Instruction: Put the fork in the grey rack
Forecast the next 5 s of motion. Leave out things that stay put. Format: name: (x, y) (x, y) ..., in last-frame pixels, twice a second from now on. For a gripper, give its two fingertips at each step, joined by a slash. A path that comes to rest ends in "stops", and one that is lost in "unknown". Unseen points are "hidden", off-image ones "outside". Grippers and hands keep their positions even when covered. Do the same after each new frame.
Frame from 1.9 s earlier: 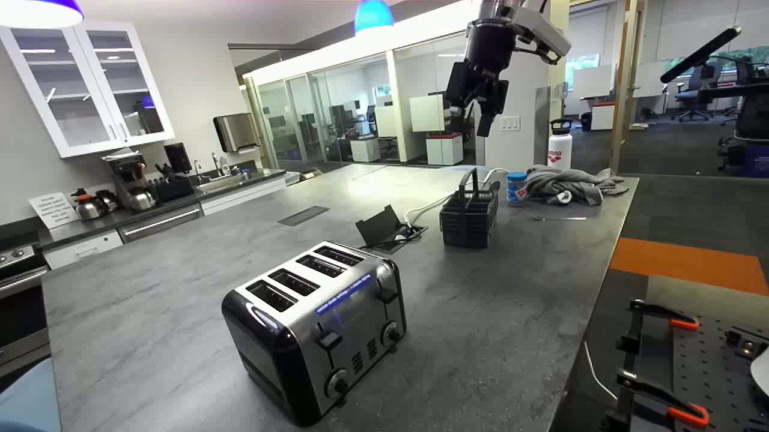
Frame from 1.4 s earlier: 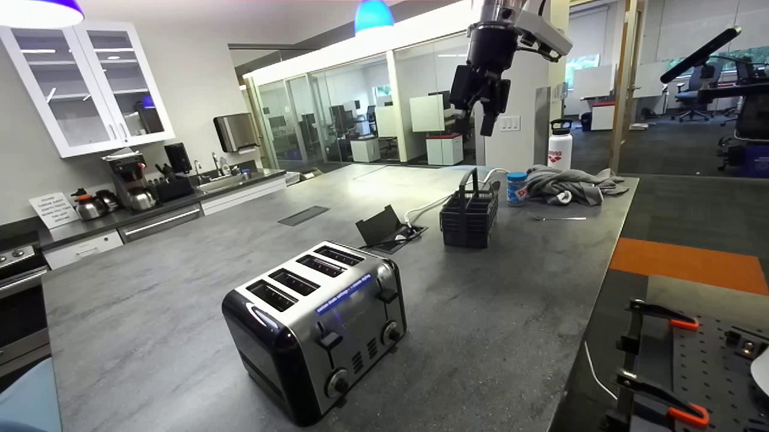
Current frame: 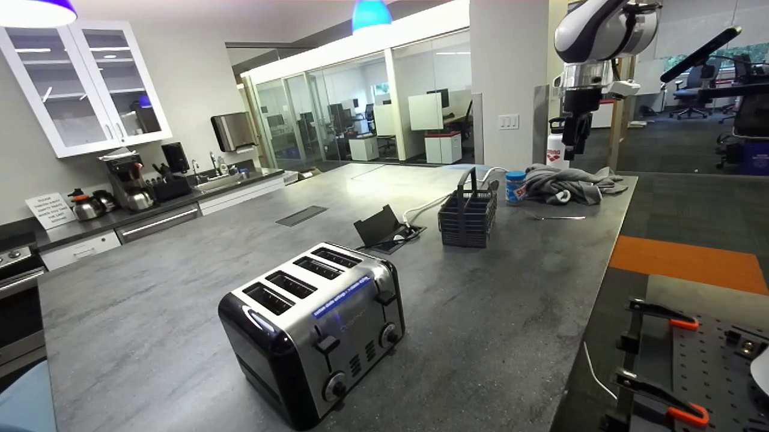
gripper: (578, 154)/(569, 160) (573, 151)/(565, 159) (572, 149)/(570, 160) (563, 166)/(569, 178) (558, 174)/(564, 187) (551, 180)/(557, 192) (539, 196)/(545, 208) (542, 201)/(547, 213) (536, 204)/(540, 216) (529, 207)/(531, 218) (529, 213)/(530, 216)

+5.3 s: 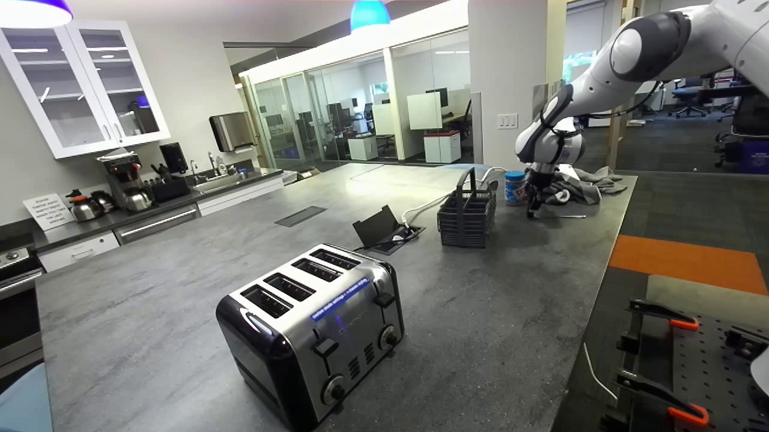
silver fork: (558, 217) (547, 196) (535, 172) (526, 166) (518, 162) (512, 156) (501, 152) (493, 152) (490, 155) (485, 158) (484, 163)
gripper: (530, 213)/(530, 216) (526, 203)/(526, 206) (513, 163)/(512, 166) (495, 139)/(494, 142) (497, 143)/(497, 145) (494, 134)/(495, 136) (487, 130)/(489, 131) (483, 130)/(484, 132) (480, 131)/(481, 133) (480, 134)/(482, 136) (480, 140)/(482, 142)

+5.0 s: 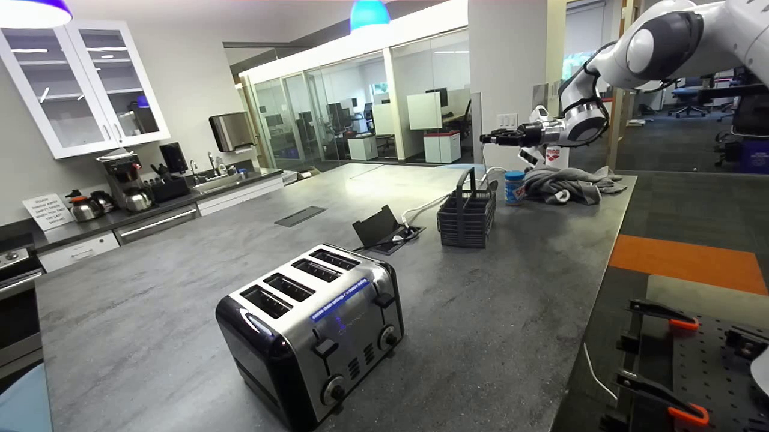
silver fork: (484, 163) (483, 170) (483, 177) (483, 186) (483, 192) (482, 196) stops
gripper: (480, 140)/(482, 142) (480, 147)/(482, 148) (481, 154)/(482, 156) (482, 158)/(483, 159) (484, 163)/(485, 164) (485, 161)/(488, 165) (491, 133)/(495, 138) (488, 117)/(496, 116) (485, 111)/(494, 108) (495, 119)/(505, 118) (496, 120)/(506, 118)

